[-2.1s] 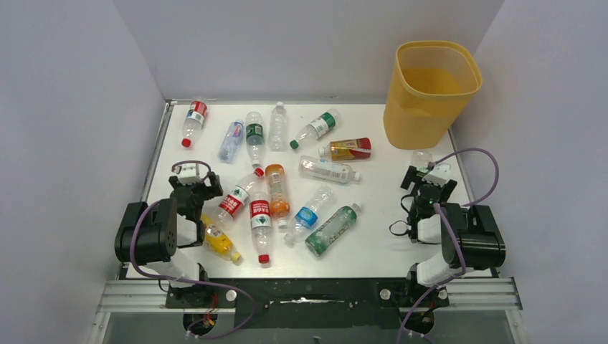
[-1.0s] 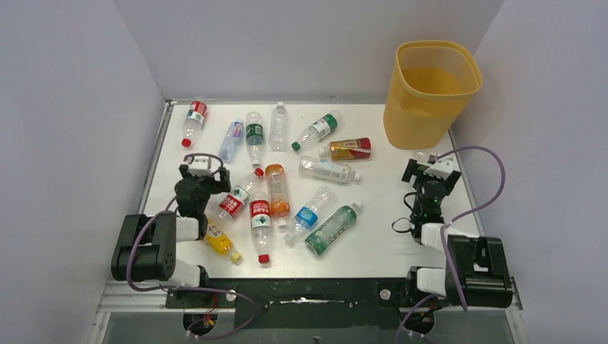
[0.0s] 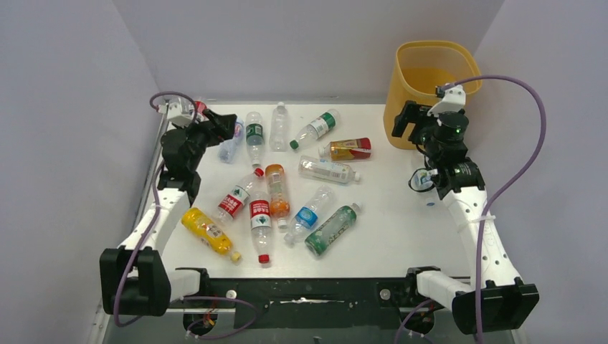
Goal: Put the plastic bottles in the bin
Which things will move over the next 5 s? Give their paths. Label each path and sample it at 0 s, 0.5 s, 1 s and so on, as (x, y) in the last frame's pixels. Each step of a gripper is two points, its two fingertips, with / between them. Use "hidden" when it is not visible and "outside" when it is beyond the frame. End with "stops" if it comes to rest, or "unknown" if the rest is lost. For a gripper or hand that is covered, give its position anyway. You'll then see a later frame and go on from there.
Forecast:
small clear bottle with blue-green label: (425, 179) (425, 179) (425, 179) (425, 179) (425, 179) (423, 177) (413, 178) (403, 179) (402, 175) (400, 170) (400, 167)
left gripper: (208, 110)/(236, 117) (219, 112)/(251, 122) (234, 117)/(270, 141) (235, 127)/(270, 154) (240, 140)/(273, 169) (235, 148)/(269, 176) (234, 152)/(268, 180) (235, 153)/(268, 181) stops
right gripper: (394, 134)/(421, 142) (407, 144)/(430, 156) (417, 148)/(437, 161) (410, 155)/(433, 164) (404, 161)/(430, 168) (407, 169)/(432, 176) (400, 170)/(424, 177) (388, 171)/(415, 177) (387, 170)/(413, 175) stops

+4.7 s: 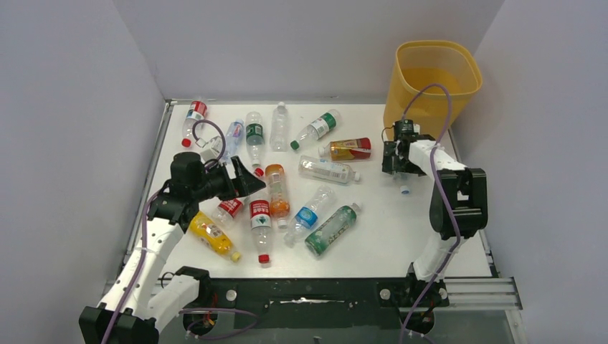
small clear bottle with blue-green label: (401, 169) (399, 164) (391, 114) (426, 62) (457, 44) (428, 90) hidden hidden hidden hidden hidden
left gripper: (235, 156)/(266, 184) (235, 157)/(266, 186) (236, 158)/(266, 187) (236, 159)/(265, 189) (235, 158)/(264, 188) (235, 158)/(264, 188) (227, 150)/(257, 180) (222, 148)/(255, 176) (247, 159)/(275, 188) (270, 168)/(291, 199) (274, 171)/(293, 202)
right gripper: (385, 171)/(412, 174) (385, 166)/(410, 169) (382, 126)/(403, 128) (412, 79)/(433, 86) (440, 59)/(460, 71) (435, 56)/(455, 67) (398, 80)/(421, 88) (366, 141)/(388, 147) (345, 192)/(367, 200) (330, 208)/(352, 218) (319, 211)/(341, 222)

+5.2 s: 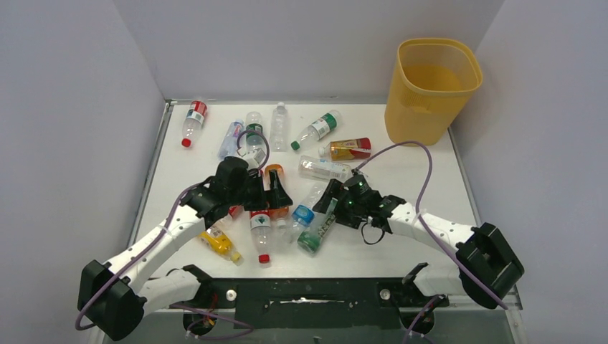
green tea bottle with white cap: (323, 222) (323, 220) (322, 215) (324, 207) (359, 165) (394, 122) (411, 99) (437, 73) (471, 48) (492, 42) (465, 62)
left gripper: (274, 171)/(293, 202) (274, 171)/(293, 202) (275, 171)/(293, 202) (275, 170)/(293, 201) (276, 170)/(293, 201) (276, 170)/(293, 201) (275, 171)/(292, 202) (275, 171)/(291, 203) (275, 169)/(291, 201) (281, 164)/(293, 198) (284, 160)/(295, 194)
right gripper: (315, 209)/(339, 221) (313, 206)/(336, 219) (317, 200)/(337, 208) (319, 194)/(339, 200) (356, 150)/(376, 159) (393, 105)/(413, 118) (412, 85)/(433, 102) (436, 63)/(454, 87) (466, 44)/(481, 69) (482, 39)/(497, 60) (462, 40)/(480, 55)

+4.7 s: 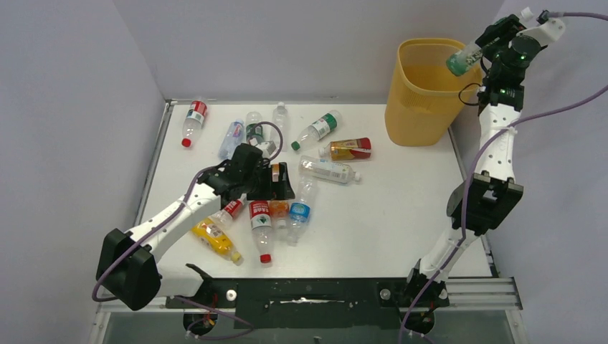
green tea bottle with white cap: (488, 43) (446, 78) (420, 99) hidden hidden hidden hidden hidden hidden hidden hidden
clear bottle with white label: (329, 170) (329, 170) (329, 170) (329, 170) (329, 170) (329, 170) (326, 169) (319, 166) (321, 167) (320, 165) (319, 161)
left gripper: (283, 163)/(295, 197) (285, 157)/(296, 192) (280, 153)/(293, 187) (263, 150)/(281, 182) (257, 150)/(277, 182) (257, 152)/(278, 186) (258, 154)/(279, 187) (259, 155)/(279, 188) stops
right gripper: (479, 39)/(494, 58) (449, 40)/(468, 53) (415, 65)/(436, 72) (376, 125)/(394, 128) (349, 159)/(366, 158) (337, 170)/(354, 167) (331, 179)/(347, 173) (329, 186)/(342, 177) (329, 173)/(345, 167) (325, 173)/(341, 167) (323, 176)/(338, 168)

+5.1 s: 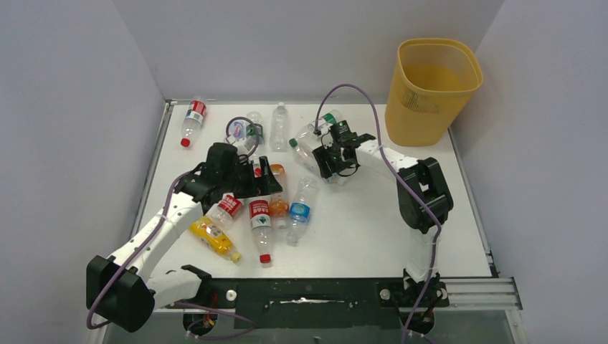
clear bottle with white label: (318, 160) (351, 96) (415, 58) (453, 40) (436, 86) (436, 100) stops
clear bottle with bright blue label: (300, 210) (300, 210) (300, 210) (300, 210) (300, 210) (300, 210) (300, 210) (304, 209) (312, 199) (317, 195) (319, 193)
left gripper: (263, 157)/(282, 189) (268, 158)/(286, 192) (273, 160)/(290, 194) (278, 163)/(294, 197) (287, 167)/(299, 201) (307, 175)/(312, 210) (311, 183)/(306, 216) (312, 186)/(307, 216) (313, 177)/(314, 209) (314, 172)/(319, 204) (314, 170)/(321, 202)
right gripper: (324, 176)/(338, 168) (355, 120)/(370, 114) (407, 83)/(426, 88) (441, 57)/(461, 69) (435, 58)/(454, 68) (397, 73)/(419, 80) (379, 128)/(400, 134) (369, 142)/(393, 147) (349, 146)/(375, 154) (328, 152)/(355, 159) (322, 158)/(346, 164)

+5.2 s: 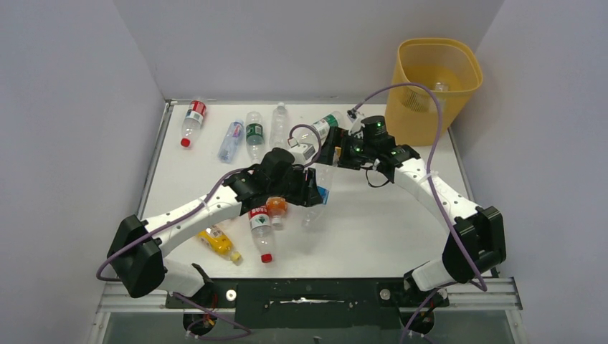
clear bottle with bright blue label: (319, 192) (319, 192) (327, 175) (352, 134) (399, 86) (438, 58) (460, 71) (425, 92) stops
left gripper: (313, 169)/(321, 201) (316, 168)/(325, 202) (313, 165)/(325, 197) (303, 156)/(319, 188) (302, 157)/(317, 188) (303, 160)/(317, 191) (306, 162)/(318, 193) (315, 161)/(322, 193) (333, 148)/(330, 178) (347, 138)/(335, 165) (351, 139)/(336, 162)
right gripper: (320, 160)/(343, 165) (320, 158)/(341, 165) (329, 142)/(350, 148) (359, 101)/(382, 110) (417, 57)/(435, 75) (454, 42)/(470, 59) (469, 44)/(495, 59) (454, 52)/(474, 63) (424, 82)/(445, 93) (407, 118)/(429, 127) (404, 131)/(425, 139)

